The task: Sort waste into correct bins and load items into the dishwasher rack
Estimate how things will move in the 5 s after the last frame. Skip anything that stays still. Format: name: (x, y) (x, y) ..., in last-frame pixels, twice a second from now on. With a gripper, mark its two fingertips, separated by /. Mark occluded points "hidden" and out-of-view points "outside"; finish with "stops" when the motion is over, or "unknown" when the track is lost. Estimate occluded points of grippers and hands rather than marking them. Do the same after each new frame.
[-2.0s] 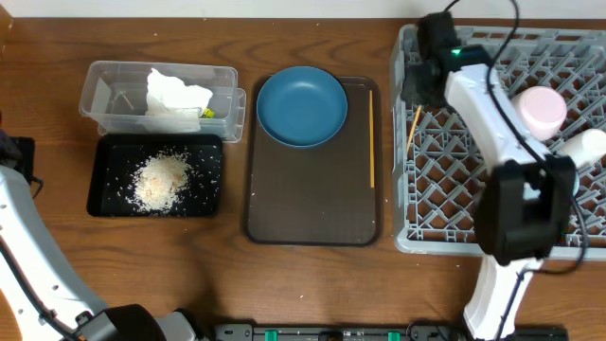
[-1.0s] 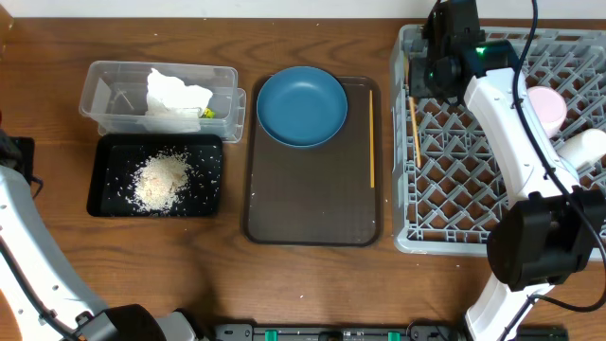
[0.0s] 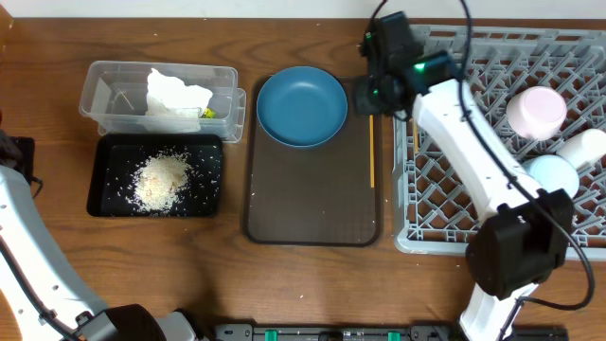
wooden chopstick: (371, 139) (371, 139) (371, 139) (367, 139) (365, 139) (408, 88) (441, 65) (427, 89) (415, 106) (409, 102) (409, 102)
robot's right gripper: (358, 101)/(375, 99) (354, 142)/(368, 140) (358, 140)/(374, 139) (359, 143)/(372, 143) (365, 144)/(365, 144) (414, 81)/(414, 81) (439, 77)/(439, 77) (410, 105)/(426, 106) (365, 96)/(397, 99) (310, 102)/(346, 99) (324, 99)/(353, 100)

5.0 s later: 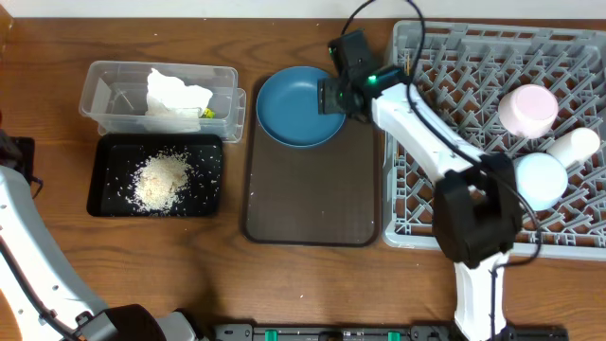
wooden chopstick: (407, 102) (407, 102) (407, 102) (409, 103) (412, 104) (414, 106) stops
wooden chopstick: (409, 102) (409, 102) (409, 102) (411, 103) (413, 104) (416, 106) stops
dark blue plate: (302, 107) (302, 107) (304, 108) (313, 112) (321, 117) (327, 120) (327, 121) (317, 120) (325, 111) (441, 74) (468, 74)
pink cup: (528, 111) (528, 111) (528, 111) (531, 111) (533, 111) (535, 111) (539, 111) (541, 111) (541, 111) hidden (541, 111)
white cup: (574, 149) (574, 149) (574, 149) (576, 148) (579, 147) (582, 147) stops
light blue cup: (536, 181) (536, 181) (536, 181) (540, 181) (543, 181) (547, 181) (551, 181) (553, 181) (553, 181) (553, 181) hidden
robot's right gripper: (324, 99)/(353, 100) (340, 115)/(353, 115) (346, 119)/(360, 120) (350, 128)/(367, 128) (359, 133)/(377, 132) (371, 134)/(390, 134) (361, 129)/(378, 128) (361, 125)/(361, 125) (376, 96)/(376, 96) (503, 78)/(503, 78) (541, 72)/(541, 72)

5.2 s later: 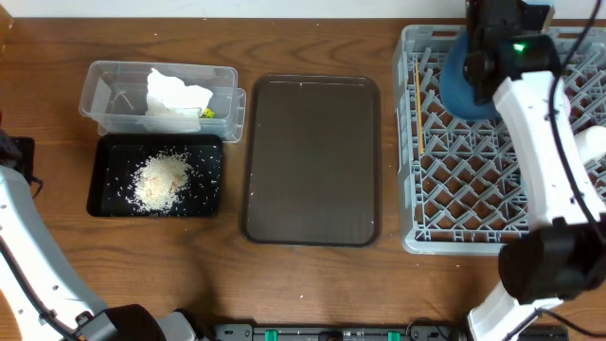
dark blue plate: (479, 74) (472, 59) (487, 47) (502, 50) (499, 56) (492, 59) (496, 59) (502, 54) (504, 51) (507, 51) (513, 52)
robot's right gripper: (533, 65)/(533, 65) (511, 48)/(511, 48) (520, 35)/(520, 35) (526, 35)/(526, 35) (541, 44)/(541, 44) (538, 40)/(538, 40) (544, 42)/(544, 42) (541, 36)/(541, 36) (534, 30)/(534, 30) (533, 19)/(533, 19) (539, 14)/(539, 14)

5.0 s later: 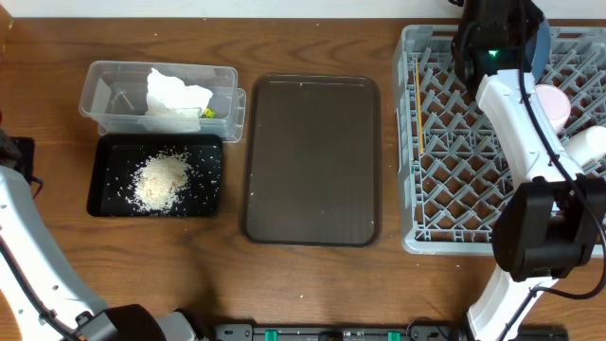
dark blue plate: (513, 52) (501, 61) (479, 69) (449, 76) (426, 82) (427, 82) (426, 82) (430, 79) hidden (430, 79) (430, 79)
robot's right gripper: (539, 14)/(539, 14) (521, 29)/(522, 28) (449, 50)/(486, 36) (418, 48)/(474, 40) (402, 58)/(446, 53) (382, 67)/(419, 61) (384, 82)/(416, 74) (411, 72)/(420, 70) (442, 45)/(444, 45) (392, 58)/(441, 47) (352, 95)/(394, 76)

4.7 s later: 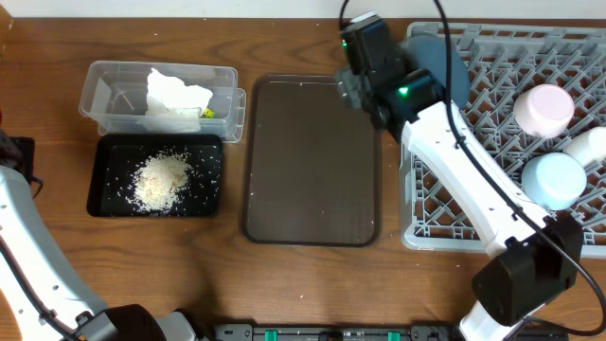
dark blue plate: (430, 79) (430, 79) (430, 79) (431, 78) (442, 63) (474, 53) (469, 49) (460, 84) (454, 104) stops
robot's right gripper: (349, 77)/(395, 59) (358, 107)/(382, 91) (363, 111)/(372, 102) (403, 91)/(407, 87) (419, 77)/(424, 73) (481, 82)/(491, 79) (495, 81)/(517, 80) (483, 80)/(513, 83) (434, 109)/(471, 115) (441, 94)/(468, 102) (416, 83)/(416, 83)

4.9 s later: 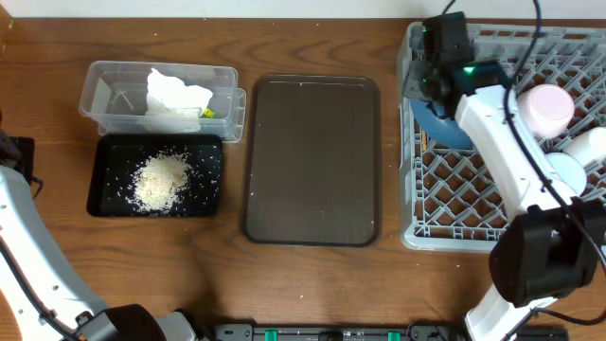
wooden chopstick: (421, 103) (421, 103) (427, 103) (427, 103) (440, 99) (440, 99) (440, 99) hidden hidden hidden hidden
wooden chopstick: (423, 103) (423, 103) (429, 103) (429, 103) (442, 99) (442, 99) (442, 99) hidden hidden hidden hidden
dark blue plate: (453, 104) (454, 104) (460, 98) (458, 94) (474, 95) (475, 95) (472, 95) (472, 96) (472, 96) (471, 96) (461, 99)
grey dishwasher rack: (511, 138) (511, 138) (516, 139) (516, 139) (526, 137) (526, 137) (526, 137) (526, 137) (526, 137) (525, 137) (515, 140)
pink cup: (544, 111) (544, 111) (549, 112) (549, 112) (562, 111) (562, 111) (562, 111) (562, 111) (562, 111) (561, 112) (551, 114)
light blue cup: (554, 181) (554, 181) (559, 182) (559, 182) (568, 181) (568, 181) (568, 181) (568, 181) (568, 181) (567, 181) (556, 183)
robot's right gripper: (422, 82)/(424, 82) (407, 100)/(407, 100) (421, 95)/(424, 95) (429, 96)/(438, 97) (471, 95)/(489, 96) (472, 95)/(496, 97) (415, 90)/(455, 96) (407, 139)/(437, 147) (413, 153)/(432, 159) (415, 162)/(422, 163) (404, 167)/(410, 166)

